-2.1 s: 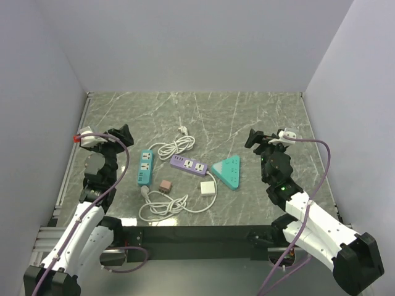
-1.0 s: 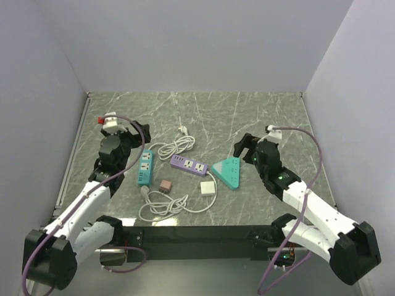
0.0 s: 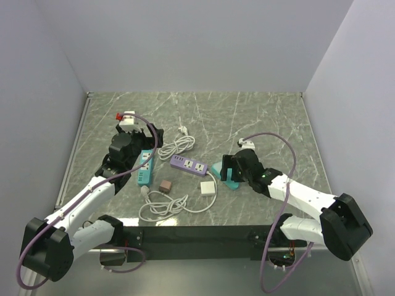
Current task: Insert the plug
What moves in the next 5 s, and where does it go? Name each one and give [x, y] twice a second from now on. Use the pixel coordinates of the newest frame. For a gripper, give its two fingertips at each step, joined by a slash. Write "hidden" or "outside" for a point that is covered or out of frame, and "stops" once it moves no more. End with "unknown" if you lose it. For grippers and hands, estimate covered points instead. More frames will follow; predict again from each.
teal triangular socket: [228, 171] [224, 168] [221, 162] [219, 154] [219, 154] [219, 154] [219, 154] [220, 155] [222, 154] [213, 144] [209, 140]
robot's left gripper: [142, 130]/[162, 130] [142, 131]/[162, 131] [148, 131]/[168, 133] [167, 136]/[184, 141] [188, 140]/[203, 142] [199, 144]/[212, 144] [202, 147]/[214, 146] [207, 149]/[214, 148] [209, 149]/[212, 148] [197, 131]/[199, 130] [193, 128]/[194, 128]
robot's right gripper: [221, 173]/[240, 173] [220, 181]/[239, 180] [223, 179]/[228, 178] [225, 170]/[227, 170] [211, 157]/[230, 158] [221, 153]/[239, 156] [222, 154]/[240, 157] [222, 153]/[240, 156] [221, 151]/[239, 154] [217, 142]/[233, 143] [215, 145]/[227, 142]

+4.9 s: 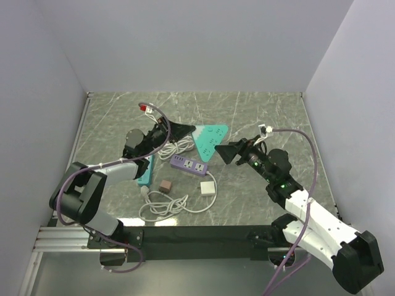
teal triangular socket: [209, 139] [209, 145] [214, 146] [217, 147] [218, 139] [211, 131] [200, 137] [200, 139] [199, 142] [197, 148] [194, 150]
blue rectangular power strip: [146, 168] [146, 168] [146, 168] [146, 168] [146, 168] [146, 168] hidden hidden [166, 167] [176, 168] [177, 168]
purple power strip: [189, 165] [189, 165] [189, 165] [189, 165] [189, 165] [189, 165] [189, 165] [189, 165] [190, 165] [199, 165] [199, 165]
robot's left gripper: [193, 127]/[195, 127] [194, 128]/[195, 128] [197, 128]/[198, 128] [201, 130]/[201, 132] [183, 142]/[193, 145] [141, 156]/[160, 149] [129, 167]/[148, 157] [140, 168]/[155, 162] [160, 162]/[170, 161] [169, 163]/[179, 164] [164, 165]/[184, 167]
robot's right gripper: [216, 146]/[228, 143] [210, 147]/[219, 143] [209, 151]/[214, 142] [210, 149]/[211, 146] [217, 139]/[219, 137] [204, 130]/[206, 128] [195, 141]/[198, 140] [196, 143]/[198, 142] [194, 147]/[197, 146] [192, 153]/[194, 153] [190, 153]/[192, 154]

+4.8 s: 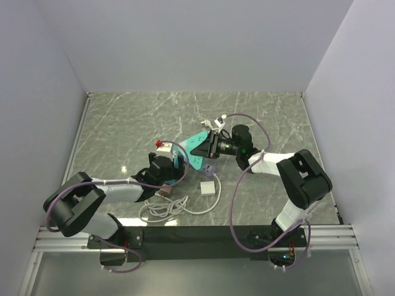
teal triangular socket: [196, 149] [191, 152] [186, 155] [185, 154] [182, 151] [181, 153] [183, 151] [182, 152] [182, 152] [185, 153] [186, 154]
robot's left gripper: [165, 165]/[183, 167] [157, 167]/[176, 167] [156, 173]/[172, 170] [164, 172]/[174, 171] [163, 171]/[173, 171] [163, 173]/[173, 174] [163, 173]/[173, 174] stops
robot's right gripper: [190, 152]/[193, 153] [187, 153]/[189, 155] [181, 158]/[183, 160] [180, 157]/[183, 159] [177, 153]/[180, 155] [177, 156]/[180, 159] [180, 153]/[182, 156] [179, 155]/[181, 157] [177, 156]/[180, 158] [182, 155]/[185, 158] [183, 158]/[186, 160]

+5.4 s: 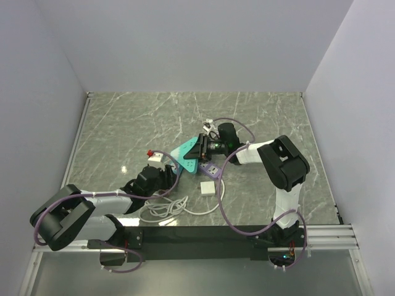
teal triangular socket: [187, 155] [189, 155] [191, 156] [193, 157] [194, 157] [194, 156] [197, 155] [198, 155] [198, 155] [199, 155] [201, 157]
purple power strip: [206, 166] [207, 166] [208, 166] [209, 166] [209, 166] [209, 166] [210, 166] [210, 166] [210, 166] [212, 166] [219, 162]
robot's left gripper: [167, 174]/[176, 176] [167, 174]/[177, 176] [169, 175]/[178, 177] [170, 174]/[179, 176] [170, 174]/[179, 176] [168, 173]/[179, 175] [159, 158]/[174, 158] [171, 144]/[184, 144] [182, 144]/[187, 144] [184, 142]/[188, 142] [185, 143]/[189, 143]
robot's right gripper: [185, 158]/[188, 160] [186, 157]/[189, 160] [190, 160]/[193, 163] [192, 160]/[195, 163] [192, 160]/[196, 164] [192, 159]/[196, 164] [196, 157]/[200, 162] [195, 157]/[199, 162] [195, 157]/[199, 161] [195, 156]/[199, 161] [198, 151]/[208, 161]

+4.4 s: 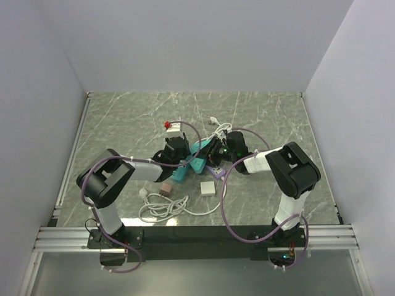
purple power strip: [210, 166] [218, 162] [225, 160] [226, 159] hidden hidden hidden hidden hidden hidden hidden
robot's left gripper: [184, 142]/[188, 142] [186, 143]/[189, 143] [184, 143]/[187, 143] [180, 145]/[186, 145] [176, 148]/[185, 147] [173, 153]/[182, 152] [172, 152]/[181, 151] [179, 152]/[187, 152] [183, 151]/[188, 151] [184, 149]/[187, 148] [178, 150]/[186, 148]
robot's right gripper: [195, 156]/[199, 161] [198, 151]/[207, 161] [214, 158]/[225, 168] [218, 156]/[229, 161] [210, 152]/[215, 153] [199, 149]/[199, 149] [194, 155]/[194, 155] [191, 155]/[191, 155] [192, 155]/[192, 155] [189, 154]/[189, 154] [188, 154]/[188, 154]

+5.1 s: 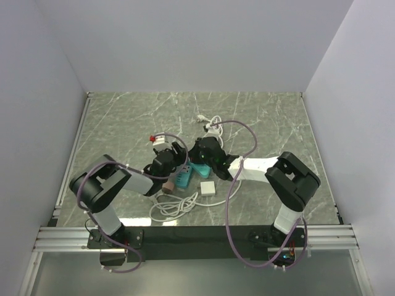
teal triangular socket: [202, 161] [201, 161] [201, 161] [195, 153] [177, 143] [170, 140] stops
blue rectangular power strip: [185, 171] [184, 172] [184, 172] hidden hidden hidden [160, 157] stops
white square plug adapter: [207, 189] [207, 189] [207, 189] [207, 189] [207, 189] [207, 189] [207, 189] [207, 189] hidden [204, 175] [205, 173]
robot's left gripper: [175, 151]/[186, 149] [167, 165]/[182, 166] [174, 169]/[191, 171] [176, 168]/[187, 168] [156, 161]/[166, 159] [149, 160]/[168, 155] [147, 152]/[166, 146] [142, 155]/[162, 149] [142, 156]/[162, 150] [160, 155]/[178, 155] [184, 166]/[197, 172]
robot's right gripper: [188, 154]/[188, 154] [189, 149]/[189, 149] [199, 143]/[199, 143] [214, 136]/[214, 136] [214, 152]/[214, 152] [210, 172]/[212, 172] [203, 180]/[220, 179] [201, 189]/[217, 187] [201, 191]/[217, 188] [201, 187]/[214, 184] [199, 176]/[211, 171]

